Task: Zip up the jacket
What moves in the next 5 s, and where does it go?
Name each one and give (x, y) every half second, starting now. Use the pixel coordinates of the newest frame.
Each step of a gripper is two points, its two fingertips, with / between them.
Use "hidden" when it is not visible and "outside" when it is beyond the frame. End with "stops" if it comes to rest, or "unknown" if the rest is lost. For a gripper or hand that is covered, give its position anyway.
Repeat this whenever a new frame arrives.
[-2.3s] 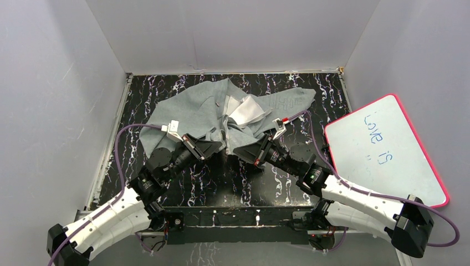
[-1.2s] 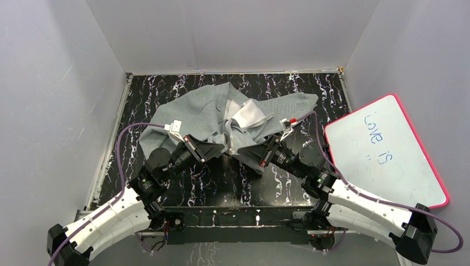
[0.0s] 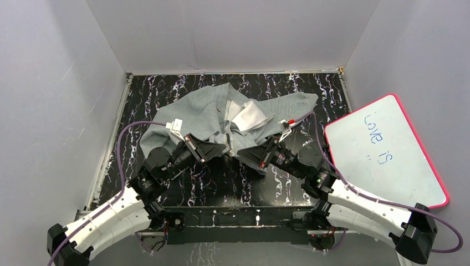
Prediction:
robot's left gripper: (225, 145)/(225, 145) (224, 145)/(224, 145) (225, 145)/(225, 145) (224, 145)/(224, 145) (225, 145)/(225, 145) (225, 145)/(225, 145) (225, 146)/(225, 146) (225, 146)/(226, 145) (227, 146)/(227, 146) (227, 148)/(227, 148) (230, 153)/(230, 153)
robot's right gripper: (238, 151)/(238, 151) (238, 151)/(238, 151) (237, 152)/(237, 152) (238, 151)/(238, 151) (238, 151)/(238, 151) (238, 151)/(238, 151) (238, 149)/(238, 149) (236, 145)/(236, 145) (232, 138)/(232, 138) (233, 136)/(233, 136) (236, 140)/(238, 141)

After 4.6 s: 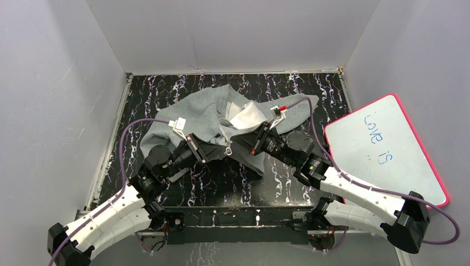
robot's left gripper: (227, 147)/(227, 147) (229, 152)/(230, 151) (231, 157)/(232, 156) (233, 156)/(233, 156) (232, 157)/(233, 157) (233, 159)/(233, 158) stops
robot's right gripper: (232, 136)/(232, 136) (236, 140)/(237, 140) (238, 147)/(248, 150) (250, 156)/(264, 155) (242, 167)/(251, 160) (241, 166)/(248, 158) (246, 171)/(250, 161) (245, 174)/(246, 163) (241, 171)/(242, 161) (242, 164)/(242, 163) (242, 160)/(242, 160)

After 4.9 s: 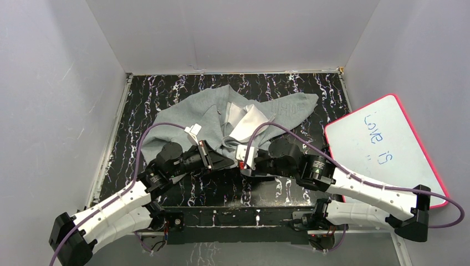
grey zip jacket: (223, 127) (223, 127) (224, 128) (225, 130) (227, 133) (228, 137) (228, 139) (230, 143) (230, 144) (231, 151) (230, 157)
robot's left gripper: (233, 161)/(234, 161) (234, 160)/(235, 159) (233, 158)/(233, 158) (226, 168)/(226, 168) (208, 172)/(211, 171) (204, 158)/(217, 159) (219, 150)/(234, 152) (228, 142)/(242, 144) (236, 145)/(237, 145) (220, 160)/(221, 160) (206, 163)/(207, 163)
robot's right gripper: (242, 160)/(242, 160) (240, 151)/(240, 151) (238, 143)/(238, 143) (246, 122)/(246, 122) (251, 114)/(251, 114) (243, 123)/(243, 123) (239, 134)/(239, 134) (239, 138)/(239, 138) (240, 136)/(240, 136) (246, 124)/(246, 124) (262, 115)/(262, 115)

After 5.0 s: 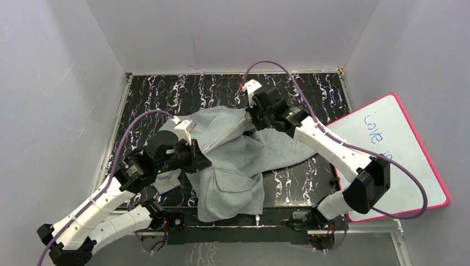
grey zip jacket: (230, 157) (226, 160) (221, 153) (223, 126) (236, 94) (241, 107) stops
robot's left gripper: (210, 163)/(211, 163) (203, 162)/(204, 162) (196, 158)/(198, 158) (211, 103)/(212, 104) (223, 45)/(225, 45) (229, 57)/(230, 57) (201, 117)/(219, 113) (167, 129)/(191, 125) (155, 146)/(179, 143) (158, 139)/(182, 139) (164, 134)/(186, 138)
robot's right gripper: (255, 120)/(255, 120) (268, 110)/(268, 110) (284, 91)/(284, 91) (286, 81)/(291, 79) (291, 92)/(304, 89) (288, 115)/(302, 111) (279, 125)/(296, 121) (281, 128)/(301, 129) (292, 134)/(313, 142) (297, 138)/(318, 144) (301, 138)/(322, 141)

